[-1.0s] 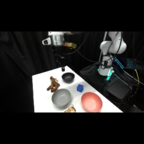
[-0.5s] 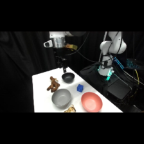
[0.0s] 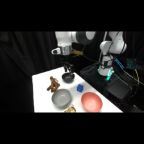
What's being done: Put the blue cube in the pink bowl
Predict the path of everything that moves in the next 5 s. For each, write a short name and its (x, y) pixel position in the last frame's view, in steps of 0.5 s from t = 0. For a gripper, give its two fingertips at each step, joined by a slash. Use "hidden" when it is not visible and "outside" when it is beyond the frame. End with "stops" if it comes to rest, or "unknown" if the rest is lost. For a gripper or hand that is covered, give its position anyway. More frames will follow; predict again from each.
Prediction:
blue cube: (80, 88) (80, 88) (80, 88) (80, 88) (80, 88) (80, 88) (80, 88) (80, 88) (80, 88) (78, 83) (76, 77)
gripper: (66, 72)/(71, 76) (71, 75)/(78, 79) (74, 78)/(82, 81) (75, 81)/(83, 83) (76, 83)/(83, 86) (77, 85)/(84, 87) (78, 86)/(85, 88) (79, 87)/(83, 89) (78, 87)/(82, 88) (77, 83)/(81, 84) (75, 76)/(79, 78)

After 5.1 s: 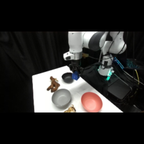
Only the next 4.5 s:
blue cube: (76, 76) (78, 76) (84, 80) (90, 85) (92, 91) (90, 96) (89, 100) (89, 101) stops
gripper: (74, 74)/(78, 76) (76, 74)/(81, 76) (80, 77)/(86, 79) (88, 84)/(95, 85) (89, 90)/(95, 91) (88, 94)/(94, 96) (86, 96)/(93, 98) (84, 95)/(94, 98) (83, 92)/(94, 95) (82, 84)/(94, 88)

